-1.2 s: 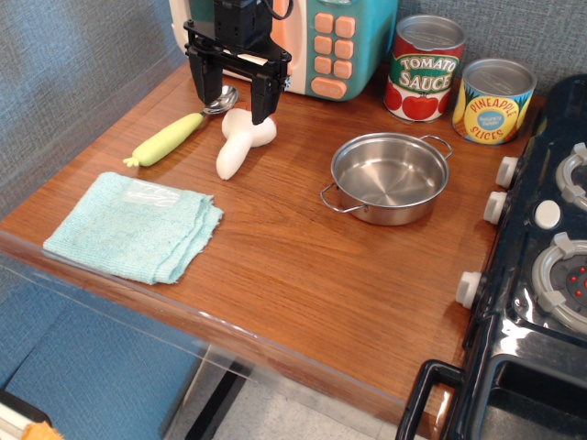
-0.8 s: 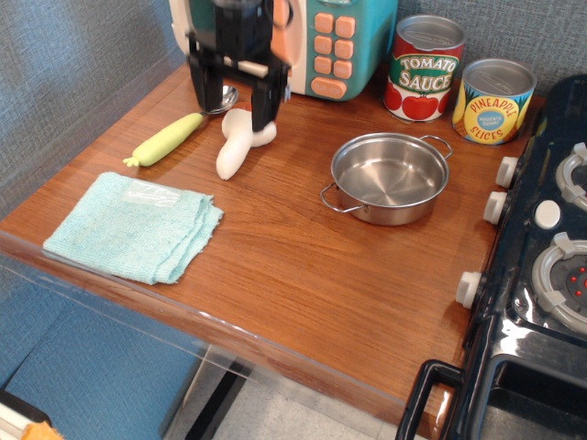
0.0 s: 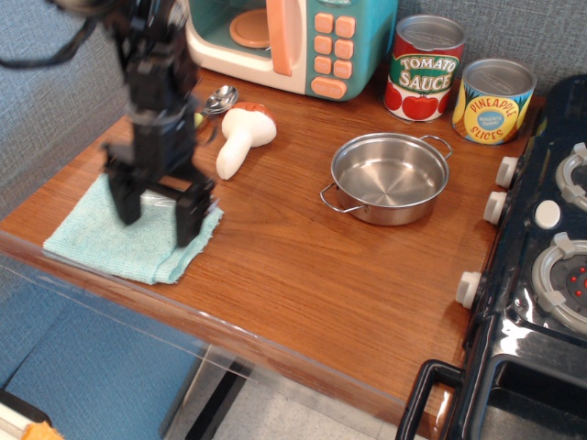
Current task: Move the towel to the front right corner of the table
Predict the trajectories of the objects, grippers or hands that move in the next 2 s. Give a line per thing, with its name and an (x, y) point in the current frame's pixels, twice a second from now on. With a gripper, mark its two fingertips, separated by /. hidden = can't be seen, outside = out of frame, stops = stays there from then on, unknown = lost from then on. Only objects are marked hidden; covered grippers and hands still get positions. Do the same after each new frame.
light blue towel: (134, 227) (173, 240) (213, 253) (274, 277) (317, 301)
black robot gripper: (129, 224)/(184, 246) (166, 239)/(220, 262) (202, 254)/(256, 278) (261, 277)/(318, 303) (308, 303)/(372, 336)

